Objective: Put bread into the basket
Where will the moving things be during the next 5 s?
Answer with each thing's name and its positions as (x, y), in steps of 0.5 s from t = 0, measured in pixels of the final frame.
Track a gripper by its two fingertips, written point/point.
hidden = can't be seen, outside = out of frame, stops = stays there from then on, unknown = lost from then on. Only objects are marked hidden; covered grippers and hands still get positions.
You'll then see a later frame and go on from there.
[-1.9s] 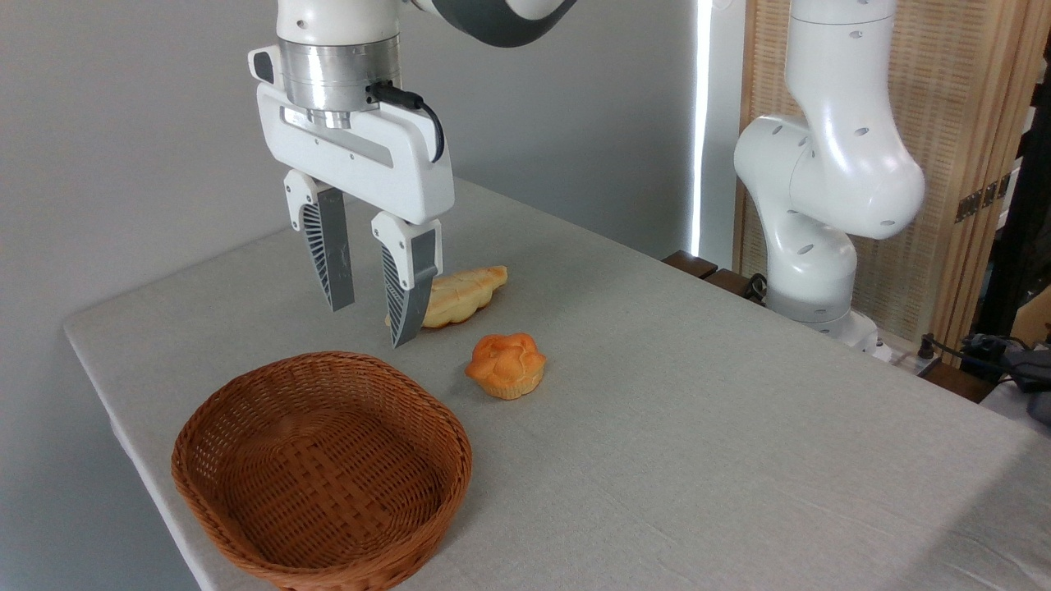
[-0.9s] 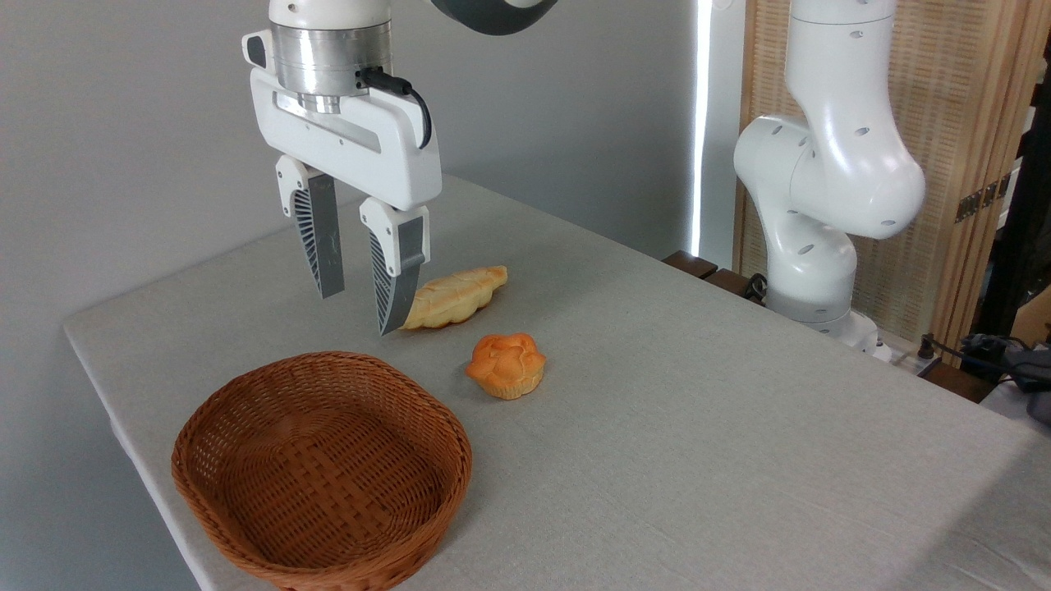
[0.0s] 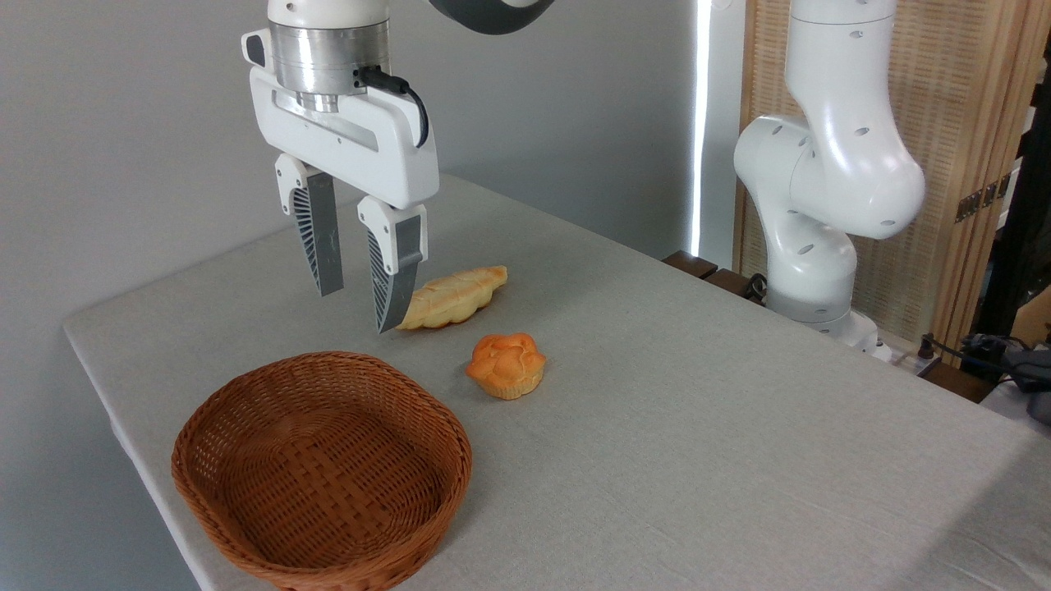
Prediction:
robot gripper: (333, 292)/(389, 330) (337, 287)/(391, 325) (343, 284)/(393, 322) (372, 285)/(415, 320) (409, 278)/(441, 310) (424, 260)/(455, 290) (411, 276)/(442, 305) (406, 297)/(435, 323) (407, 300)/(437, 325) (411, 304)/(430, 318) (402, 288)/(419, 301)

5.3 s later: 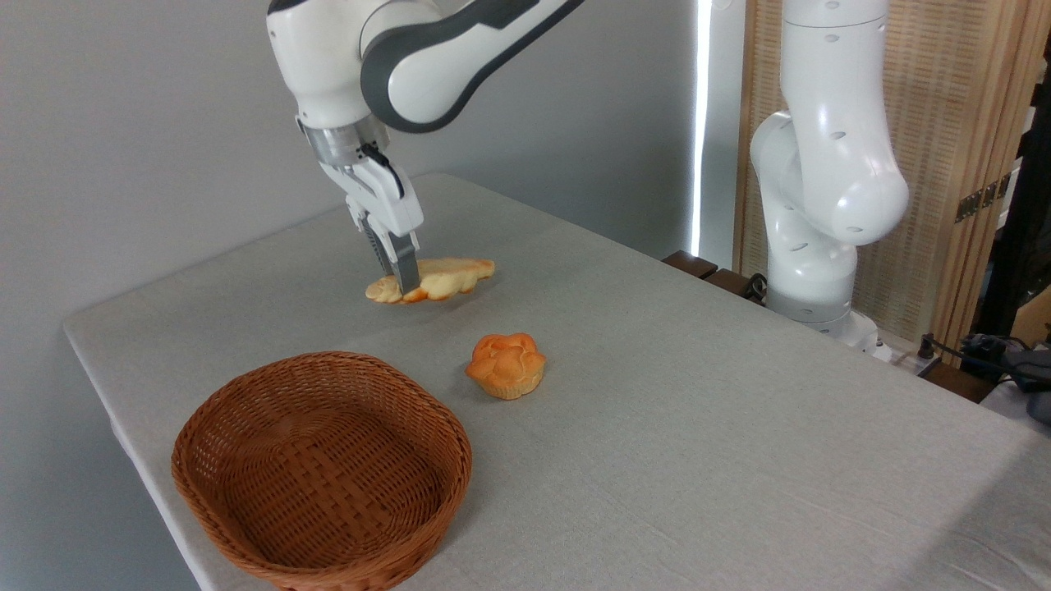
long braided bread: (430, 279) (407, 267) (358, 283) (301, 318) (305, 360) (303, 374) (304, 401) (305, 414) stops
robot gripper: (397, 279)/(412, 291) (373, 261)/(389, 272) (322, 272)/(340, 284) (263, 305)/(282, 318) (264, 351)/(286, 368) (260, 347)/(292, 377) (255, 340)/(297, 383) (273, 324)/(318, 366) (302, 305)/(351, 341) (317, 305)/(371, 340) (314, 311)/(377, 345)

